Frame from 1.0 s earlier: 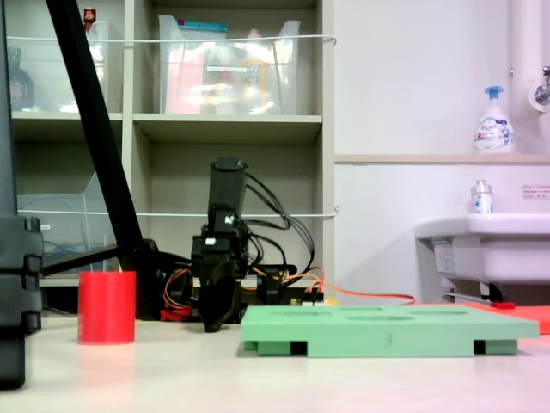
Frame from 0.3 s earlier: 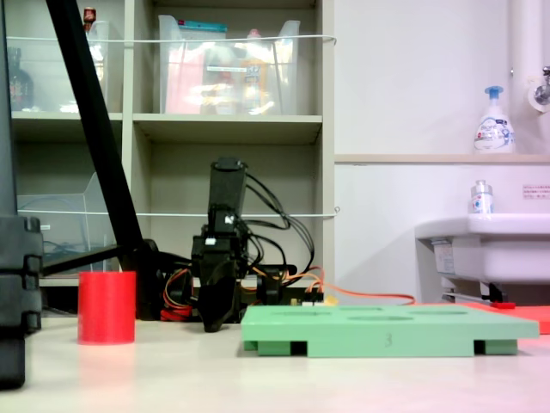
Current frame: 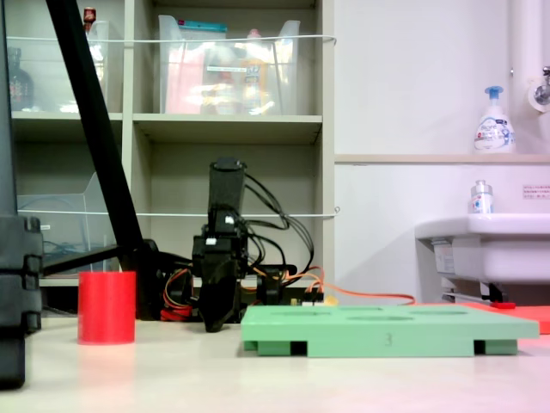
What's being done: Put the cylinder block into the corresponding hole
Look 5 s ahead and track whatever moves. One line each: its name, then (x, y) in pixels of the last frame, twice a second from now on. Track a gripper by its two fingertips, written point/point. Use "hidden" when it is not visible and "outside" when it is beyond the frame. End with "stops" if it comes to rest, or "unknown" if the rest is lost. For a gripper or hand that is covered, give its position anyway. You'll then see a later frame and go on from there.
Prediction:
red cylinder block: (107, 307) (107, 307) (107, 307) (107, 307) (107, 307) (107, 308) (107, 308) (194, 223) (305, 249) (417, 274) (440, 281)
black robot gripper: (215, 330)/(209, 330) (169, 204)/(164, 206) (136, 234)/(132, 234) (141, 249)/(105, 251) (131, 274)/(76, 269) (126, 285)/(79, 280) (120, 297)/(82, 290) (210, 210)/(178, 212) (308, 236)/(313, 241) (407, 262)/(448, 269) (431, 270)/(473, 276)

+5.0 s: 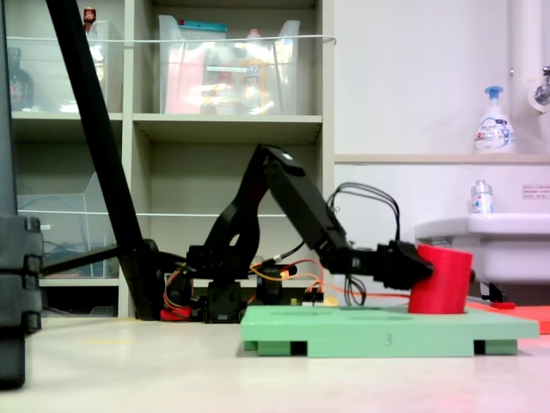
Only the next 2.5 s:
red cylinder block: (440, 281) (438, 305) stops
black robot gripper: (431, 270)/(473, 276) (421, 291)/(472, 298) (345, 177)/(384, 205) (268, 63)/(296, 113) (227, 330)/(233, 330) (227, 330)/(233, 330)

